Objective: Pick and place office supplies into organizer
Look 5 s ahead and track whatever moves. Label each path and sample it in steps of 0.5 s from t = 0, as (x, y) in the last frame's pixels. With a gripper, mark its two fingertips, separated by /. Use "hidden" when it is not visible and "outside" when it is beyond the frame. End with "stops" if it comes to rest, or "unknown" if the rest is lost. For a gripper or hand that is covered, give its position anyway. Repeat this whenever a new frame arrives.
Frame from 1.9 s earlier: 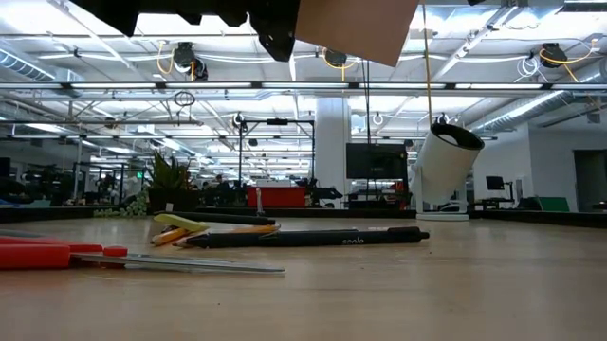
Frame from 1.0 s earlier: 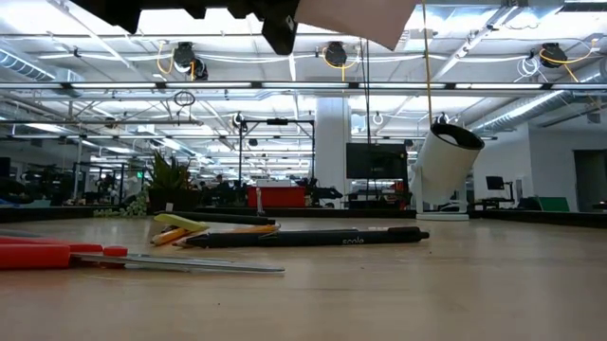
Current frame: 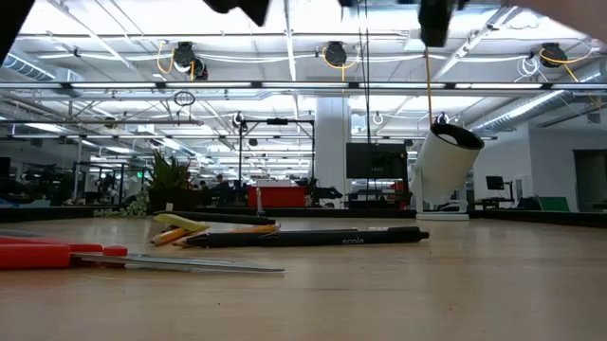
pink paper note: (574, 6) hidden (593, 2) (585, 9) (559, 11) (532, 6) (539, 5) (572, 2) (555, 2) (541, 2) hidden

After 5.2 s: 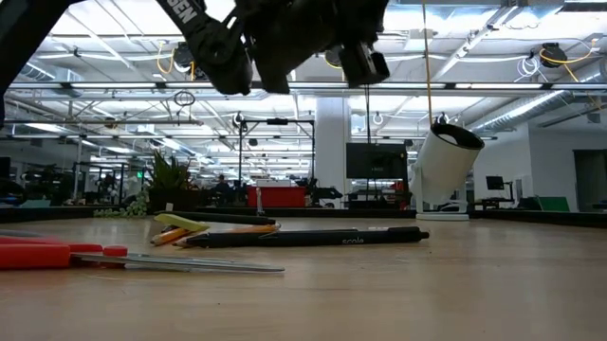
pink paper note: hidden hidden hidden hidden (446, 9) (443, 11) (443, 10) (461, 21) (508, 24) hidden hidden
robot's left gripper: outside outside (402, 39)/(401, 9) (409, 37)/(409, 6) (407, 33)/(406, 1) (407, 24)/(407, 22) (406, 19)/(406, 18) (412, 44)/(412, 42) (449, 31)/(449, 29) (482, 46)/(482, 44) (515, 8)/(516, 4)
robot's right gripper: outside outside (500, 11)/(500, 11) (473, 31)/(473, 30) (471, 31)/(471, 31) (470, 32)/(469, 32) outside outside (509, 25)/(506, 19) (508, 29)/(505, 22) outside

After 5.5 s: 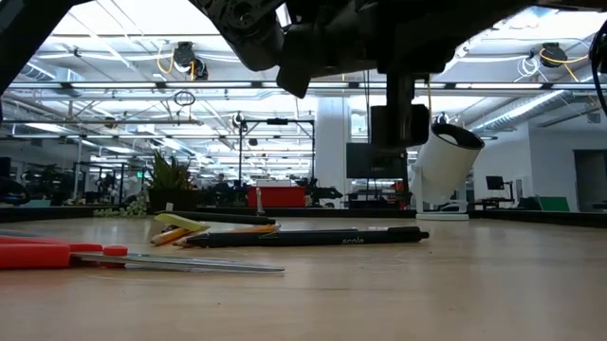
robot's left gripper: outside outside outside outside outside outside outside outside outside outside (512, 64)/outside

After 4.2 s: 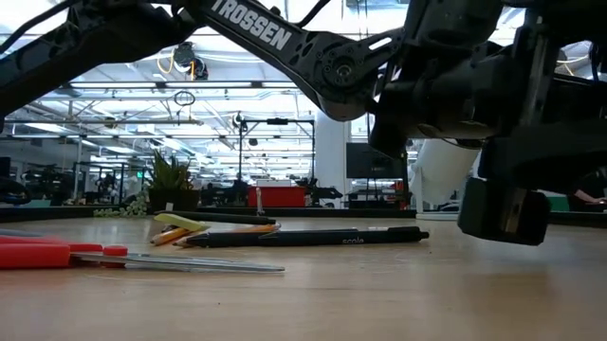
robot's left gripper: outside outside (430, 28)/outside (270, 66)/(264, 38) (211, 77)/(205, 55) (189, 70)/(177, 43) (188, 80)/(176, 53) (188, 83)/(177, 56) stops
robot's right gripper: outside outside outside outside outside (461, 2)/(455, 15) (449, 72)/(437, 80) (436, 156)/(423, 158) (425, 192)/(408, 191) (426, 239)/(408, 233) (422, 243)/(418, 241)

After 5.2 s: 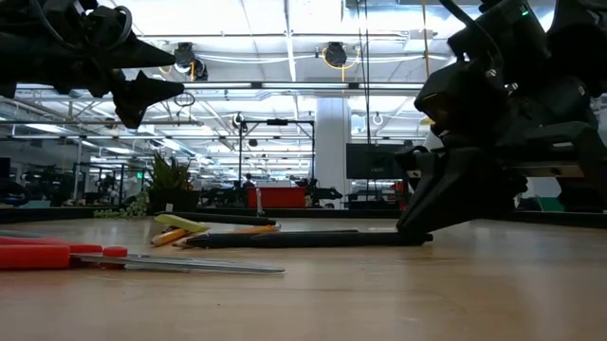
black pen with white logo: (341, 240) (348, 239) (352, 239) (354, 240) (354, 240) (354, 240) (350, 239) (342, 238) (347, 241) stops
robot's left gripper: (187, 87)/(176, 60) (187, 90)/(177, 64) (187, 94)/(178, 68) (187, 95)/(178, 69) (187, 93)/(178, 67) (187, 93)/(178, 67) (187, 93)/(178, 66) (187, 93)/(178, 67) (187, 93)/(178, 67) (188, 96)/(181, 71) (187, 100)/(181, 75)
robot's right gripper: (415, 236)/(414, 235) (411, 217)/(411, 217) (445, 236)/(431, 233) (444, 181)/(424, 176) (444, 207)/(428, 202) (446, 245)/(428, 239) (441, 251)/(434, 249) (421, 212)/(421, 211) (442, 149)/(441, 149) (441, 199)/(414, 199) (420, 256)/(400, 249)

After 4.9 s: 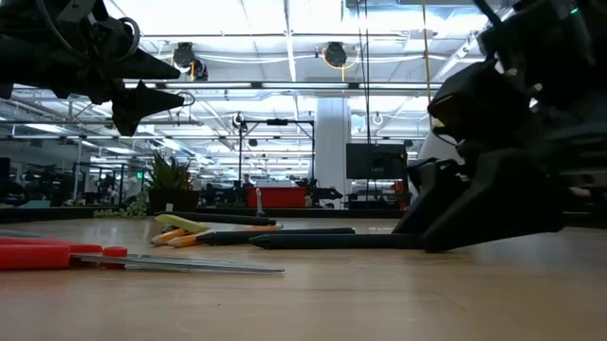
black pen with white logo: (349, 242) (334, 239) (340, 239) (334, 191) (326, 165) (318, 147) (303, 125) (283, 99) (278, 101) (280, 92) (283, 82)
robot's left gripper: (187, 100)/(181, 75) (187, 100)/(181, 74) (188, 95)/(182, 67) (179, 100)/(175, 61) (173, 124)/(183, 82) (235, 116)/(253, 69) (236, 140)/(257, 93) (240, 134)/(259, 85) (245, 122)/(255, 96) (248, 109)/(250, 103) (256, 109)/(257, 105)
robot's right gripper: (424, 247)/(402, 241) (414, 279)/(410, 278) (397, 244)/(393, 243) (385, 196)/(381, 195) (371, 162)/(368, 161) (363, 153)/(360, 151) (344, 129)/(342, 126) (318, 103)/(317, 99) (314, 102)/(312, 100) (310, 96)/(308, 92) outside/(339, 3)

